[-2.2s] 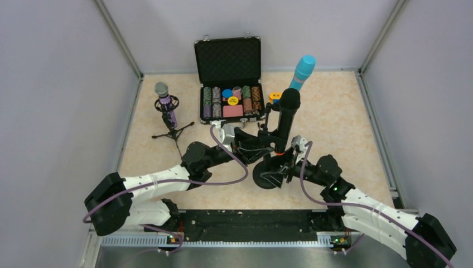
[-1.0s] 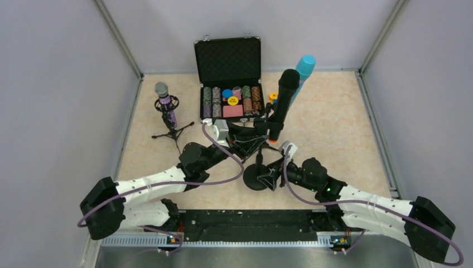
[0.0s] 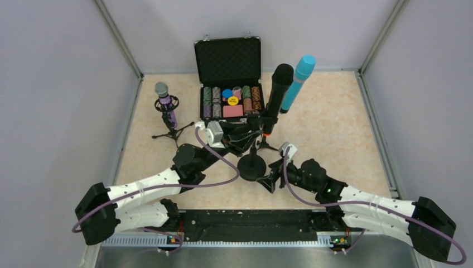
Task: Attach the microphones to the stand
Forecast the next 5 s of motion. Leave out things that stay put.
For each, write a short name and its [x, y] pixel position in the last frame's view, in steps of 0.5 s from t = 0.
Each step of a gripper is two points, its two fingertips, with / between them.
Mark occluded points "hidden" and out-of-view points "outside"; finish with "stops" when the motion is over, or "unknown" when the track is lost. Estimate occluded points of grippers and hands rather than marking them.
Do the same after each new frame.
black microphone: [276, 98] [258, 91] [241, 84] [233, 77] [233, 75] [236, 77] [239, 81] [234, 82] stops
black round-base microphone stand: [254, 150] [237, 143] [224, 137] [223, 131] [227, 125] [227, 127] stops
robot's left gripper: [259, 123]/[262, 129] [246, 120]/[250, 125] [225, 107]/[229, 111] [223, 101]/[227, 104] [224, 98]/[228, 101] [226, 101]/[230, 104] [228, 102]/[231, 106] [223, 97]/[234, 108] [216, 93]/[233, 108] [213, 97]/[230, 111] [210, 117]/[227, 129]
robot's right gripper: [257, 179]/[268, 166] [252, 176]/[261, 161] [257, 168]/[265, 155] [269, 161]/[274, 151] stops

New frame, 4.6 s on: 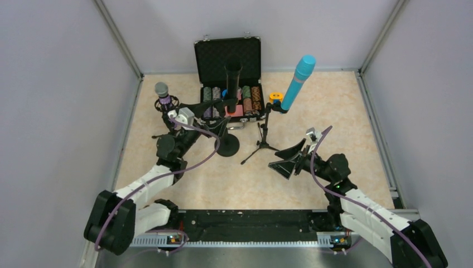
robot's left gripper: [212, 101]/[229, 115] [210, 126]/[226, 136] [201, 145]/[218, 149] [189, 146]/[208, 147] [191, 146]/[210, 147] [182, 129]/[203, 131] [170, 132]/[191, 132] [166, 131]/[187, 130] [165, 130]/[185, 129] [162, 128]/[182, 125] [162, 128]/[182, 125]
robot's right gripper: [269, 163]/[275, 152] [269, 163]/[275, 152] [269, 162]/[277, 152] [269, 157]/[280, 149] [269, 150]/[282, 142] [293, 136]/[311, 135] [310, 136]/[331, 137] [315, 132]/[337, 134] [315, 133]/[337, 134] [317, 130]/[339, 131] [318, 129]/[340, 131]

